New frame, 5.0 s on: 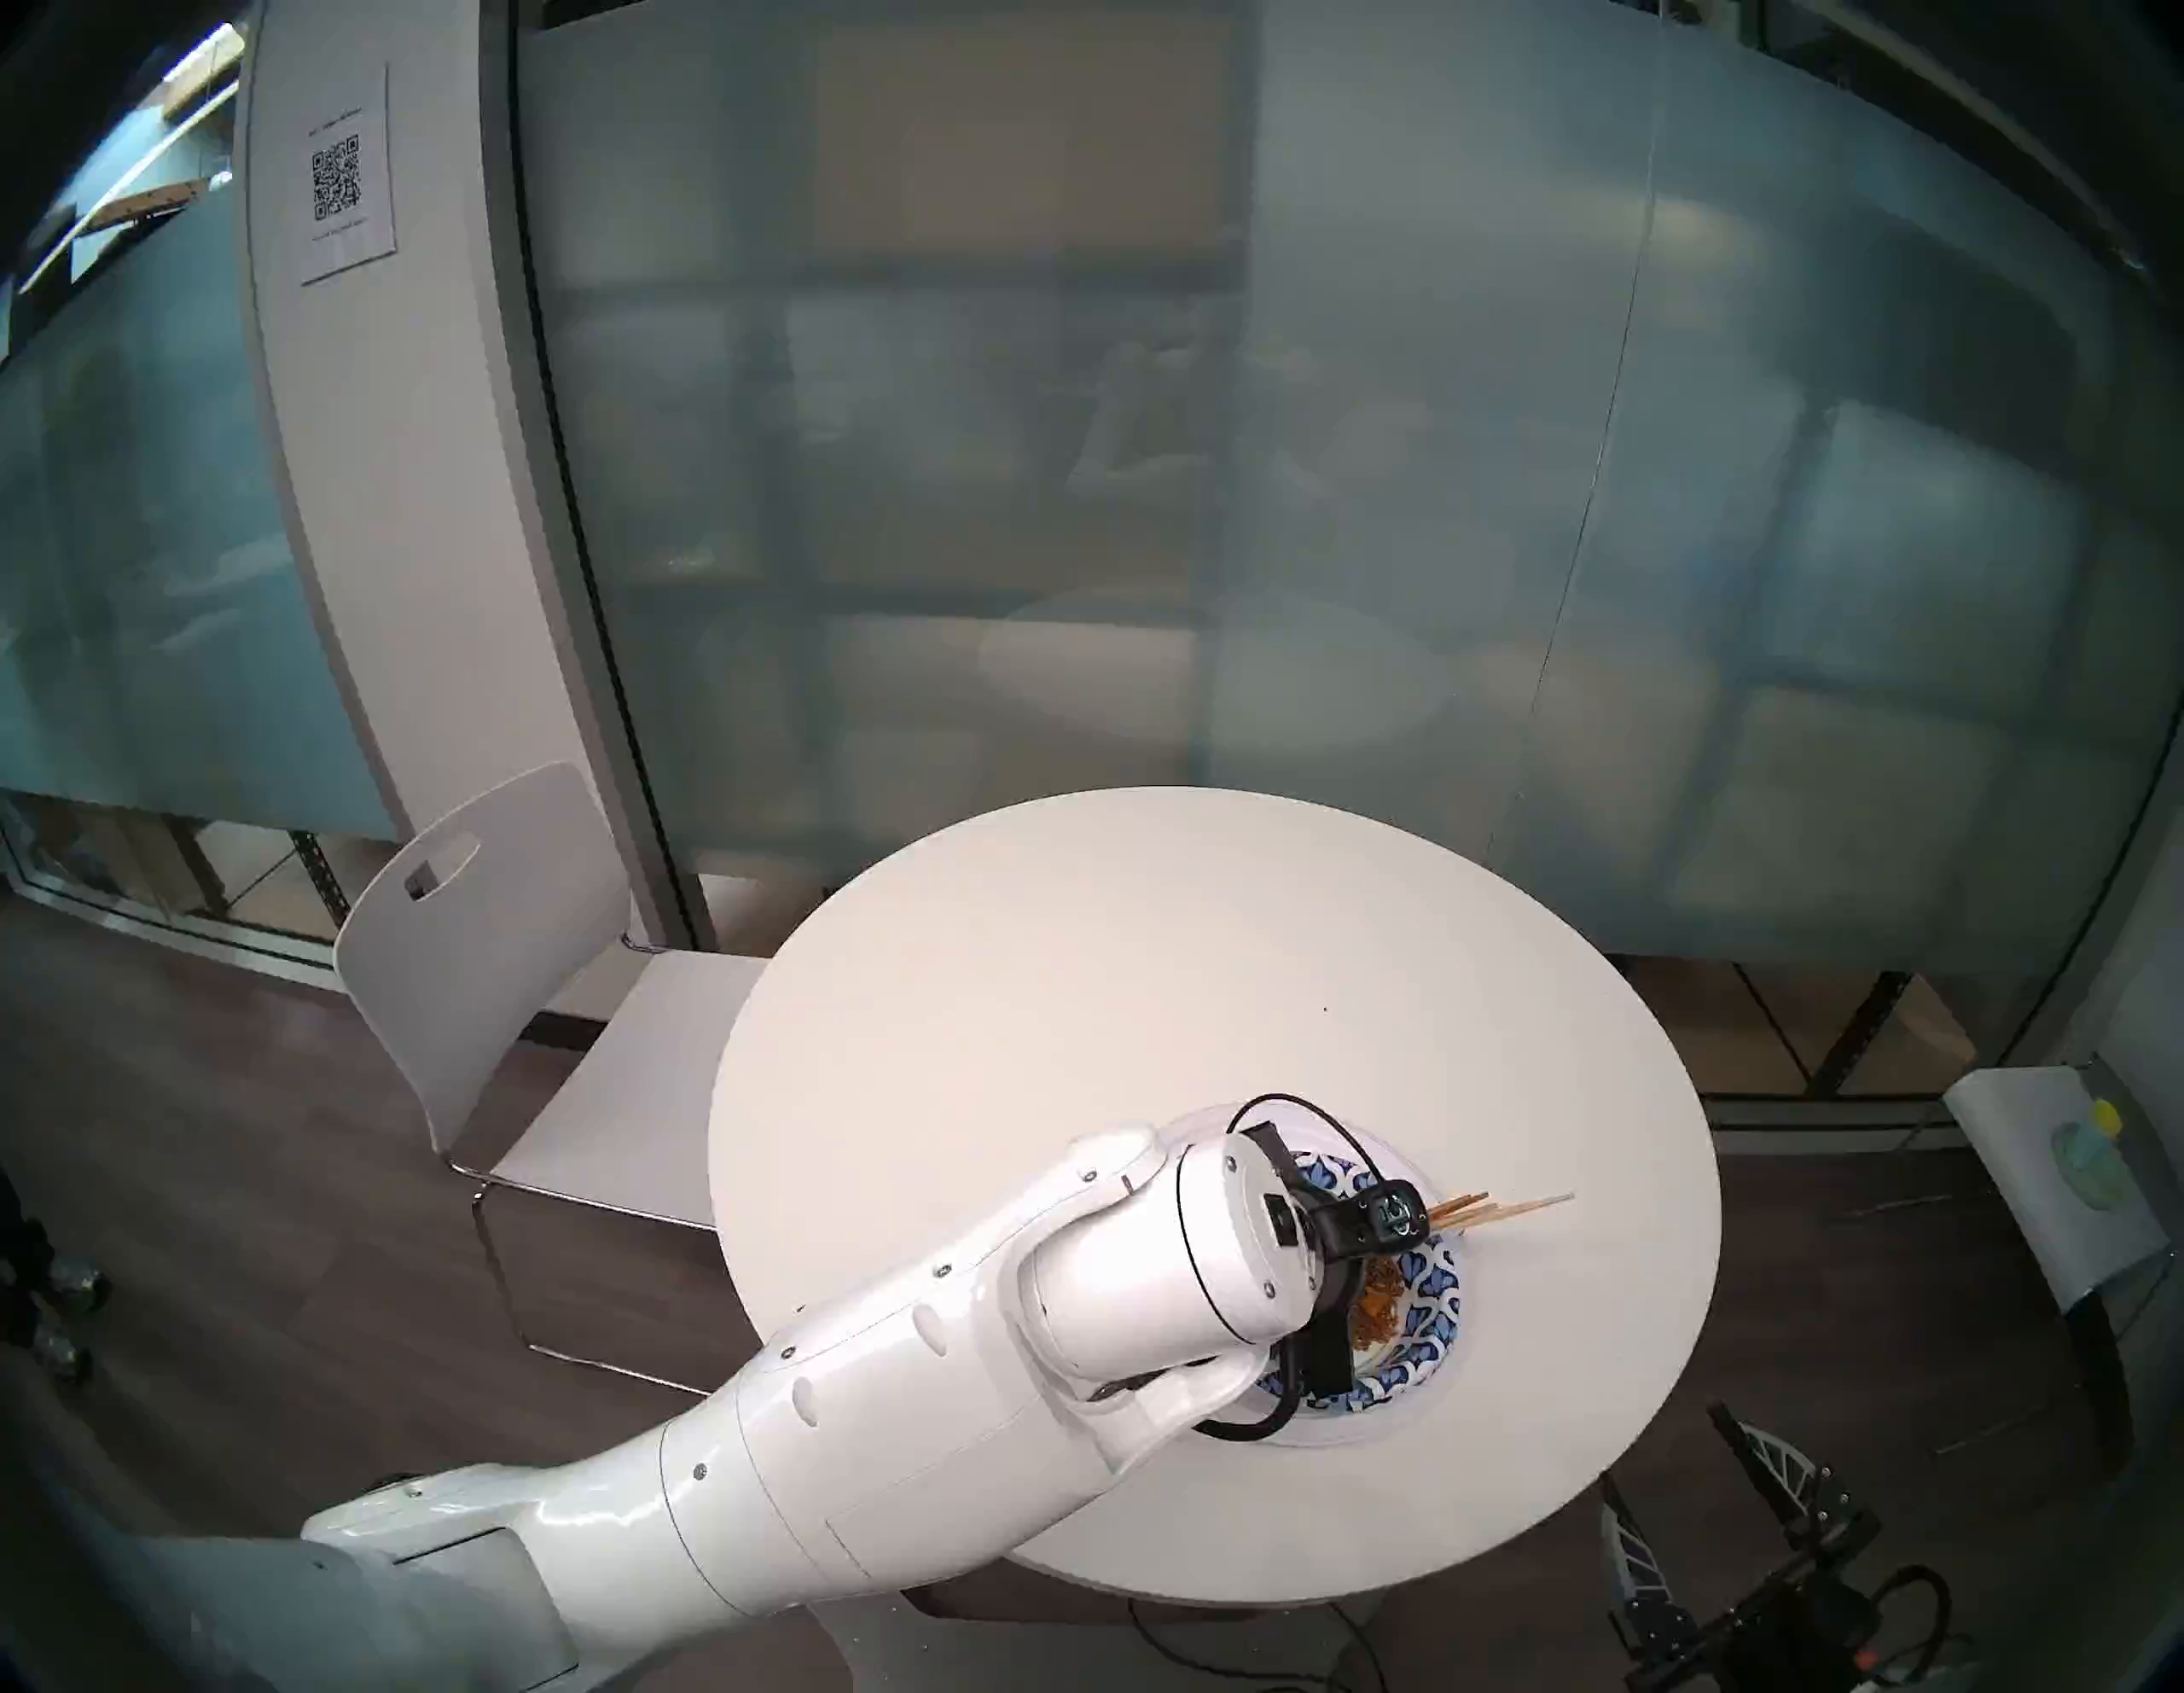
robot's left gripper: (1344, 1235)/(1352, 1259) (1364, 1235)/(1371, 1261) (1376, 1241)/(1380, 1261) (1358, 1207)/(1362, 1231) (1373, 1221)/(1375, 1254) (1361, 1216)/(1363, 1249) (1370, 1221)/(1371, 1259) (1352, 1220)/(1354, 1258) (1349, 1153)/(1356, 1192) (1276, 1051)/(1292, 1086) (1161, 997)/(1187, 1030)
robot's right gripper: (1712, 1417)/(1608, 1480) (1711, 1417)/(1607, 1480) (1721, 1422)/(1617, 1482) (1733, 1428)/(1626, 1488) (1746, 1434)/(1634, 1495) (1752, 1438)/(1637, 1499) (1752, 1441)/(1637, 1504) (1750, 1442)/(1636, 1506) (1743, 1427)/(1627, 1495) (1741, 1385)/(1629, 1452) (1730, 1293)/(1625, 1352)

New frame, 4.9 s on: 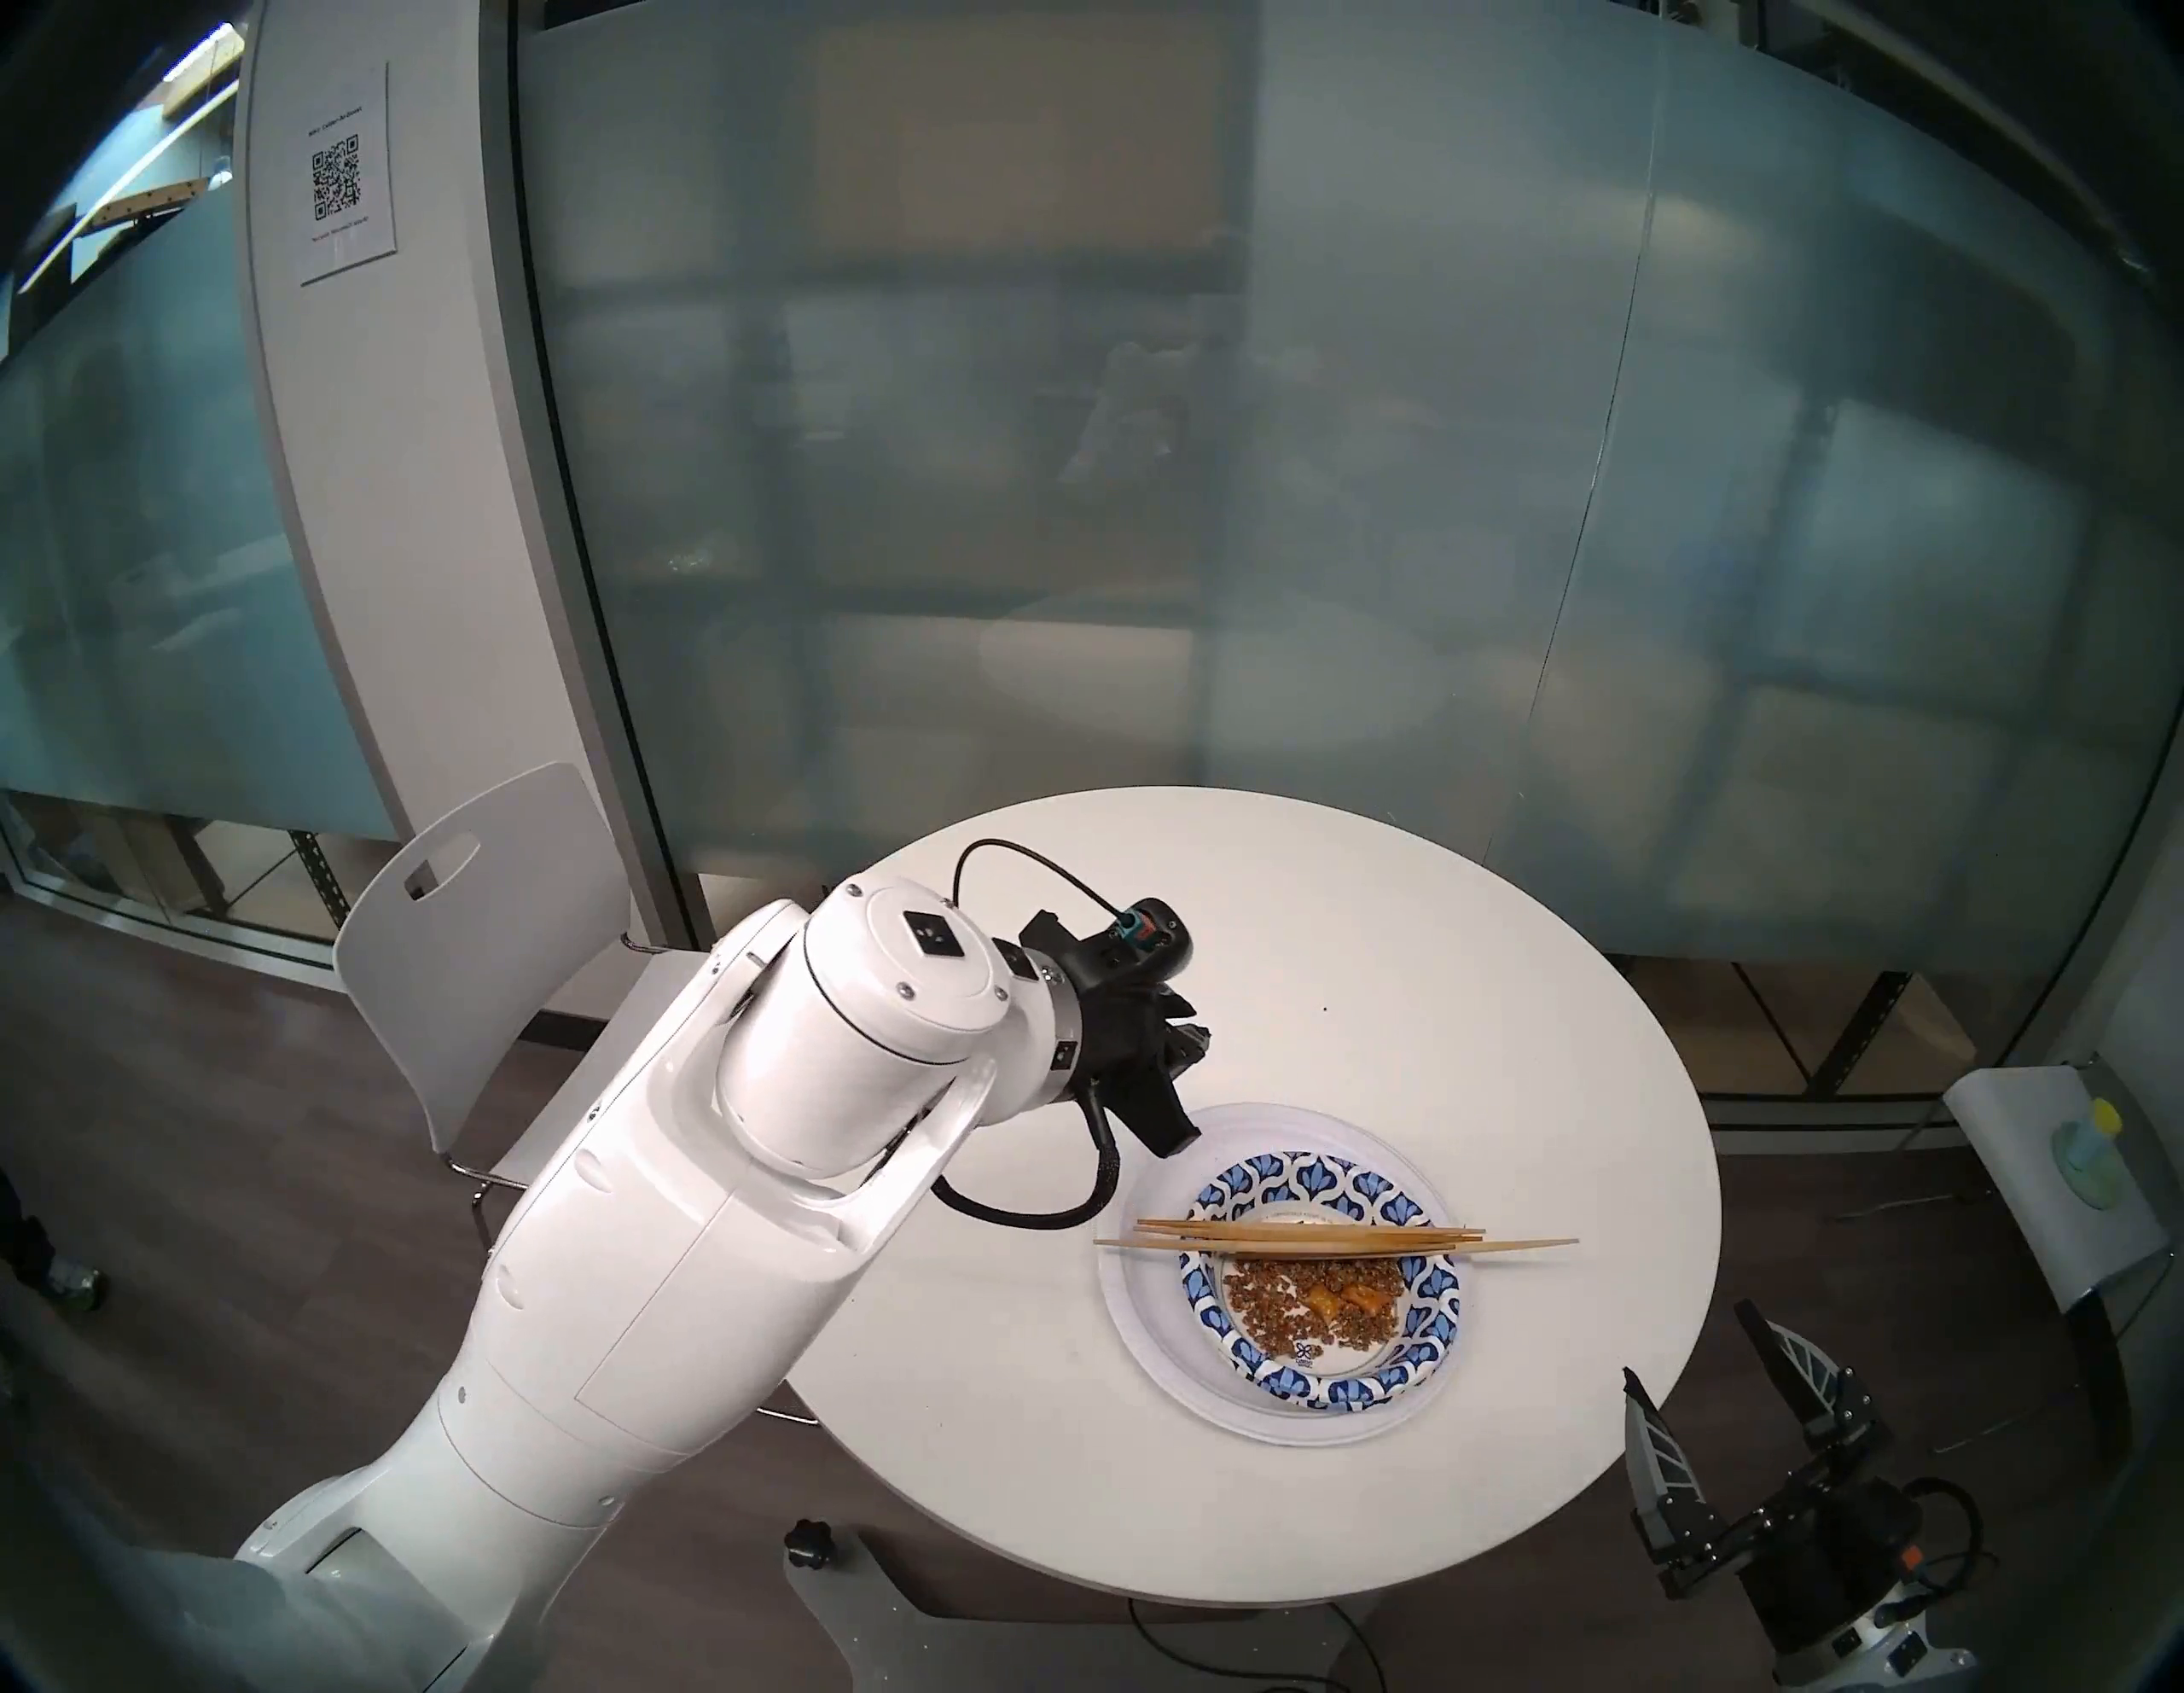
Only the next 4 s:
robot's left gripper: (1185, 1002)/(1210, 1037) (1071, 978)/(1111, 1014) (994, 1000)/(1044, 1031) (937, 1033)/(1001, 1061) (881, 1072)/(990, 1105) stops
robot's right gripper: (1735, 1314)/(1629, 1375) (1702, 1219)/(1605, 1273) (1655, 1156)/(1564, 1207) (1601, 1132)/(1516, 1179) (1583, 1113)/(1499, 1156) stops

